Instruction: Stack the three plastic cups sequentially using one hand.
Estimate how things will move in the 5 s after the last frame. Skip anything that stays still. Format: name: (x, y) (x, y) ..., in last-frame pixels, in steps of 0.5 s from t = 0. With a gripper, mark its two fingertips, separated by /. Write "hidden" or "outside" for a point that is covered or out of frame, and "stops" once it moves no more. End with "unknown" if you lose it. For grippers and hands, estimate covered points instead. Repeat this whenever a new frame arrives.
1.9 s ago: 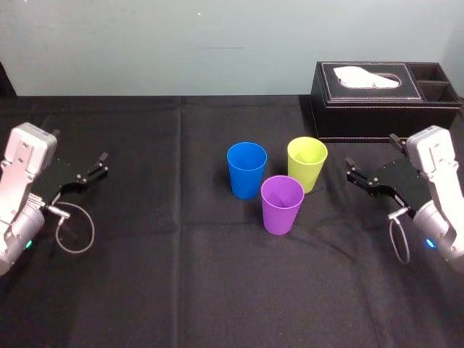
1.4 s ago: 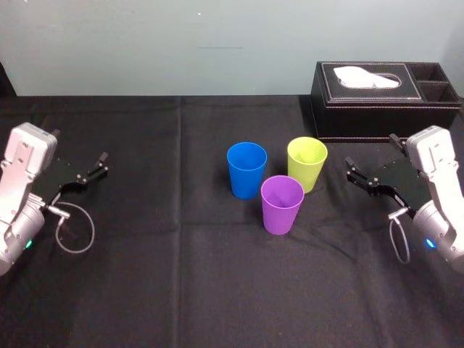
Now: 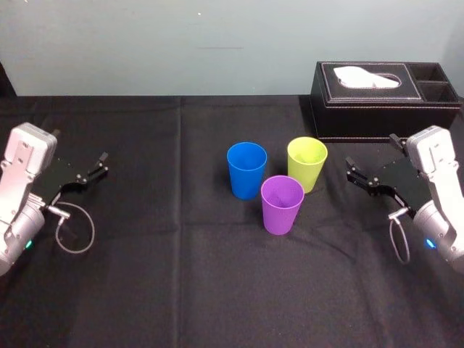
purple plastic cup: (281, 204) (281, 204) (281, 204) (281, 204) (281, 204) (281, 204) (281, 204) (281, 204) (278, 204) (279, 201) (291, 165)
robot's right gripper: (348, 159)/(390, 138) (351, 150)/(393, 131) (337, 199)/(375, 178) (303, 221)/(337, 198) (282, 225)/(315, 201) (271, 226)/(302, 202) (264, 221)/(295, 197) (255, 214)/(286, 190) (257, 213)/(286, 191) (261, 206)/(285, 189) (270, 171)/(295, 154)

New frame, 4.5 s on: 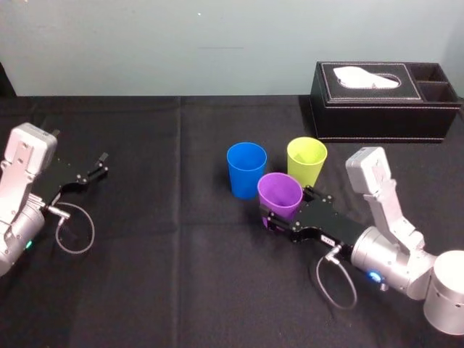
purple plastic cup: (279, 201) (291, 165) (279, 127) (262, 119) (252, 126) (250, 137) (248, 148) (248, 158) (246, 164) stops
robot's right gripper: (261, 206)/(285, 189) (270, 171)/(295, 154) (260, 130)/(285, 114) (242, 118)/(265, 104) (233, 132)/(255, 117) (233, 142)/(255, 128) (232, 151)/(253, 135) (229, 152)/(257, 133) (231, 146)/(262, 123) (270, 167)/(305, 142) (307, 202)/(345, 182)

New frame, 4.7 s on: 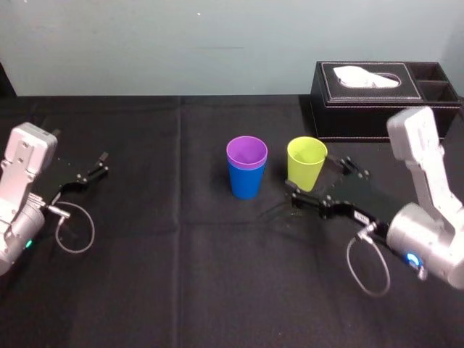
lime green plastic cup: (306, 164) (306, 164) (306, 164) (306, 164) (306, 164) (306, 164) (306, 164) (306, 164) (305, 159) (302, 145) (285, 113)
robot's right gripper: (287, 185)/(324, 162) (315, 202)/(355, 185) (311, 185)/(349, 170) (301, 183)/(338, 169) (293, 176)/(328, 162) (289, 170)/(324, 156) (284, 168)/(319, 155) (282, 166)/(318, 153) (287, 164)/(313, 154) (283, 146)/(309, 133) (268, 113)/(293, 97)

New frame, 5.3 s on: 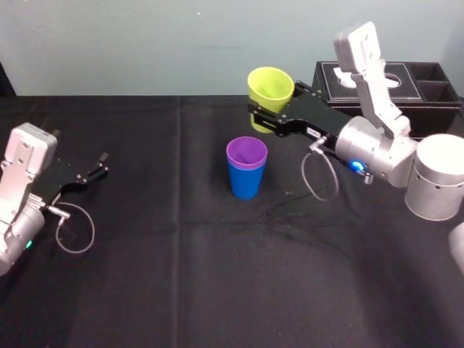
lime green plastic cup: (269, 99) (246, 115) (247, 124) (248, 132) (248, 135) (248, 145) (247, 159) stops
robot's right gripper: (249, 103)/(274, 86) (227, 120)/(251, 103) (230, 130)/(254, 113) (229, 137)/(253, 120) (230, 141)/(253, 124) (228, 142)/(255, 123) (226, 144)/(258, 121) (261, 122)/(300, 104) (292, 138)/(333, 127) (288, 151)/(329, 139) (288, 150)/(328, 138)

